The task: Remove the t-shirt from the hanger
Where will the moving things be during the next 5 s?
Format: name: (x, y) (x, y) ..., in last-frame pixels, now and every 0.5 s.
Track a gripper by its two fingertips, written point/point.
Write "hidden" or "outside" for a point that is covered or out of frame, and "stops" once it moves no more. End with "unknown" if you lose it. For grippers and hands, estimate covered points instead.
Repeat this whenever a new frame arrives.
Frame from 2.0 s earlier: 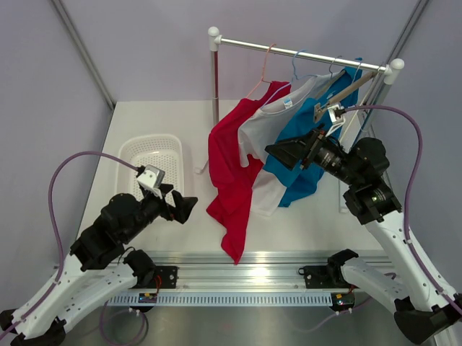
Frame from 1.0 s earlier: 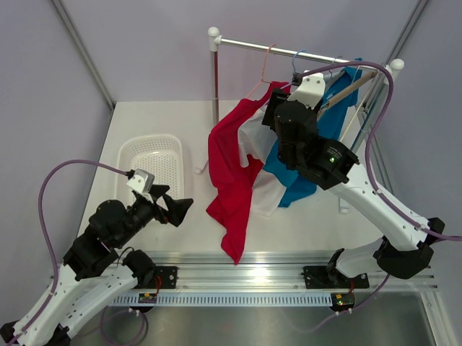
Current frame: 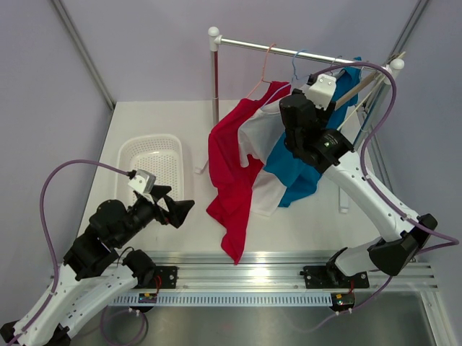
blue t-shirt: (306, 146) (311, 146) (312, 135) (310, 128) (305, 145) (299, 185) (297, 191) (294, 191) (291, 185) (276, 180) (275, 179)
grey hanger: (329, 99) (326, 95) (322, 93) (316, 93) (310, 115) (300, 163) (289, 172) (285, 171) (279, 165) (263, 161) (268, 155)
white t-shirt: (275, 139) (275, 139) (275, 141) (274, 142) (277, 141) (283, 135) (284, 135) (282, 135) (278, 134) (260, 133) (262, 133)
light blue wire hanger: (293, 89) (290, 89) (288, 90) (288, 90) (290, 90) (292, 88) (292, 88) (290, 88) (287, 87) (275, 86) (275, 85)
red t-shirt: (238, 162) (238, 162) (238, 161) (238, 160) (237, 160) (237, 160) (237, 160) (237, 160) (236, 160) (229, 158) (229, 156)
robot's left gripper: (172, 188)/(194, 201) (172, 188)/(194, 201) (176, 188)/(197, 202) (181, 190)/(202, 202) (195, 185)/(212, 194) (238, 192)/(254, 201) (273, 175)/(291, 180) (279, 168)/(296, 168) (282, 165)/(293, 165) (272, 162)/(277, 161) (269, 161)/(272, 161)
robot's right gripper: (300, 108)/(319, 115) (313, 114)/(313, 115) (320, 116)/(321, 116) (312, 126)/(313, 126) (315, 152)/(316, 152) (302, 195)/(303, 195) (294, 204)/(295, 204) (290, 200)/(290, 200) (283, 195)/(284, 194) (272, 199)/(279, 195) (266, 222)/(280, 210)

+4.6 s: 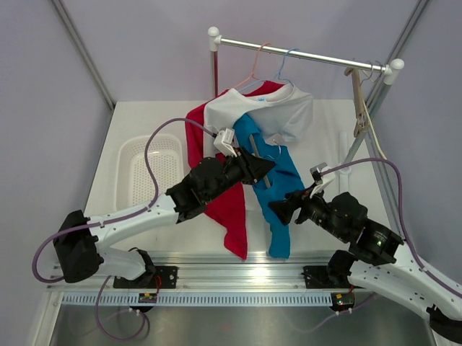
blue t-shirt: (274, 178) (275, 180) (277, 177) (282, 148) (281, 156) (266, 189) (263, 187) (268, 182) (272, 178) (276, 177) (281, 178)
grey hanger: (260, 159) (271, 153) (282, 145) (288, 124) (278, 148) (248, 195) (248, 188) (270, 176) (273, 172) (277, 172) (285, 173)
white t-shirt: (256, 133) (264, 133) (270, 134) (269, 140) (270, 137) (274, 135) stops
light blue wire hanger: (272, 86) (276, 85) (280, 85) (281, 85) (282, 87) stops
robot's left gripper: (270, 162)/(274, 162) (271, 159)/(274, 160) (298, 150)/(300, 150) (304, 119)/(306, 119) (301, 160)/(301, 160) (258, 209)/(258, 211) (265, 196)/(266, 198) (286, 181)/(287, 183) (289, 179)/(289, 181) (291, 180)/(291, 181) (282, 180)/(287, 191)
robot's right gripper: (269, 203)/(285, 195) (267, 226)/(279, 215) (280, 228)/(280, 228) (280, 231)/(280, 231) (279, 210)/(279, 210) (282, 210)/(294, 200) (261, 218)/(265, 210) (257, 223)/(259, 216) (255, 221)/(256, 217) (253, 216)/(254, 213) (266, 215)/(266, 214)

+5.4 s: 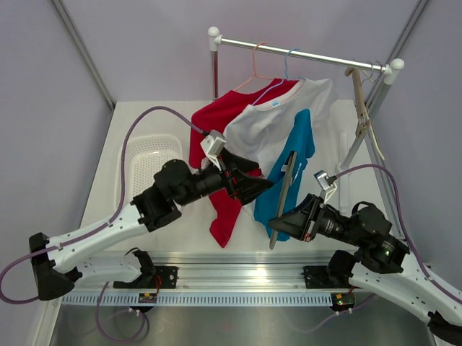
blue t-shirt: (285, 180) (280, 180) (282, 182) (282, 183) (279, 179) (274, 162) (267, 158) (240, 188) (216, 216) (219, 221) (219, 220)
grey hanger: (289, 179) (287, 184) (292, 187) (292, 188) (286, 194) (275, 204) (296, 206) (303, 164) (294, 143) (306, 115) (322, 94)
robot's left gripper: (259, 165)/(273, 182) (272, 153)/(288, 173) (275, 147)/(289, 165) (278, 145)/(291, 165) (285, 140)/(286, 141) (269, 113)/(269, 113) (261, 90)/(261, 90) (204, 147)/(204, 147) (171, 185)/(171, 185) (180, 195)/(180, 195) (179, 190)/(179, 190)
robot's right gripper: (267, 222)/(267, 221) (270, 229)/(270, 228) (276, 234)/(275, 232) (276, 234)/(275, 233) (273, 236)/(273, 235) (271, 247)/(270, 246) (294, 260)/(293, 258) (282, 211)/(282, 210) (265, 177)/(266, 178) (275, 137)/(276, 138) (294, 105)/(294, 106)

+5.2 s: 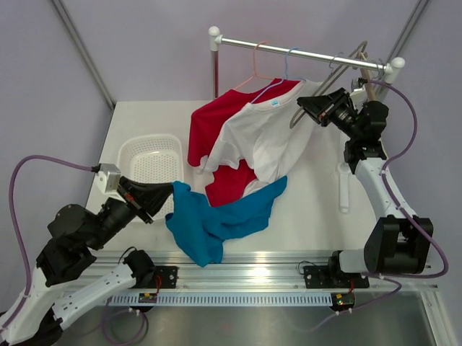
blue t-shirt: (218, 219) (183, 198) (147, 178) (100, 141) (140, 133) (133, 119) (138, 134) (150, 158) (150, 176) (150, 187) (150, 186)
grey hanger: (329, 84) (324, 89) (318, 95) (322, 90) (322, 93) stops
robot's left gripper: (175, 184)/(175, 184) (166, 172)/(166, 172) (101, 101)/(101, 101) (44, 17)/(44, 17) (88, 19)/(88, 19) (66, 10)/(66, 10) (102, 35)/(103, 35) (112, 93)/(112, 93) (130, 156)/(131, 156) (135, 175)/(160, 166) (159, 173)/(180, 173)
robot's right gripper: (299, 100)/(299, 101) (299, 99)/(299, 110) (297, 131)/(304, 132) (294, 156)/(303, 154) (285, 170)/(295, 167) (284, 174)/(294, 171) (283, 173)/(293, 171) (282, 179)/(290, 175) (282, 184)/(290, 177) (274, 183)/(281, 179) (262, 132)/(277, 135)

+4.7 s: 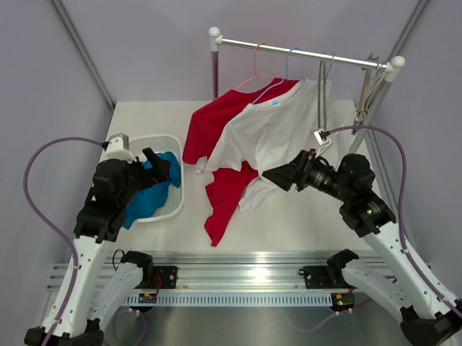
grey hanger: (323, 97) (323, 95) (322, 95) (322, 92) (332, 82) (338, 81) (343, 85) (352, 92) (354, 97) stops
white t-shirt: (269, 139) (269, 139) (266, 140) (267, 139) (277, 135) (277, 144) (275, 158) (278, 173) (274, 179) (257, 186) (238, 203)
light blue wire hanger: (284, 87) (284, 87) (284, 87) (284, 85) (287, 89) (281, 110) (275, 136) (276, 156) (268, 162) (244, 167) (215, 185)
red t-shirt: (230, 149) (230, 149) (230, 149) (231, 148) (239, 141) (243, 139) (246, 139) (251, 140) (250, 140) (249, 139) (246, 135)
robot's left gripper: (144, 169)/(168, 162) (176, 184)/(194, 192) (188, 194)/(203, 208) (189, 194)/(204, 209) (194, 192)/(210, 204) (203, 178)/(218, 188) (223, 168)/(237, 174) (255, 155)/(272, 161) (272, 157)/(276, 158) (244, 165)/(244, 165) (207, 185)/(207, 185)
robot's right gripper: (264, 172)/(273, 169) (257, 110)/(274, 117) (251, 91)/(262, 97) (253, 94)/(255, 95) (259, 97)/(259, 97) (249, 122)/(249, 122) (255, 151)/(256, 151) (258, 176)/(258, 176) (254, 185)/(254, 185) (248, 196)/(259, 190) (257, 175)/(271, 169)

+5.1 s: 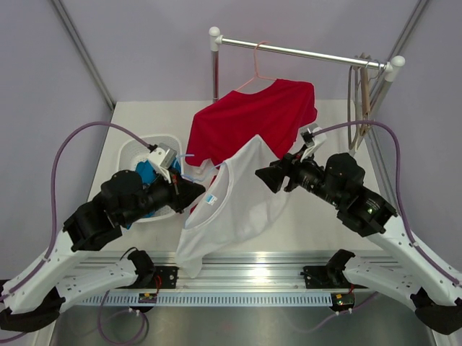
white t-shirt: (235, 206) (222, 216) (214, 219) (198, 223) (197, 227) (208, 242) (214, 245) (215, 244) (218, 236) (225, 228) (226, 228)
light blue wire hanger: (211, 187) (198, 200) (187, 202) (159, 206) (162, 200) (204, 175) (226, 158) (236, 148) (252, 140) (261, 133) (261, 133)
robot's left gripper: (204, 187)/(205, 188) (191, 199)/(191, 199) (182, 206)/(182, 206) (142, 224)/(142, 224) (146, 215)/(146, 215) (191, 175)/(192, 175) (221, 163)/(222, 163) (218, 157)/(226, 159) (183, 188)/(201, 199) (196, 221)/(214, 231) (209, 220)/(225, 229)
robot's right gripper: (257, 171)/(271, 163) (255, 167)/(268, 158) (267, 150)/(267, 150) (269, 148)/(269, 148) (256, 166)/(257, 166) (244, 187)/(255, 179) (204, 208)/(215, 199) (202, 199)/(202, 199) (209, 185)/(209, 185) (220, 167)/(220, 167) (220, 167)/(220, 167)

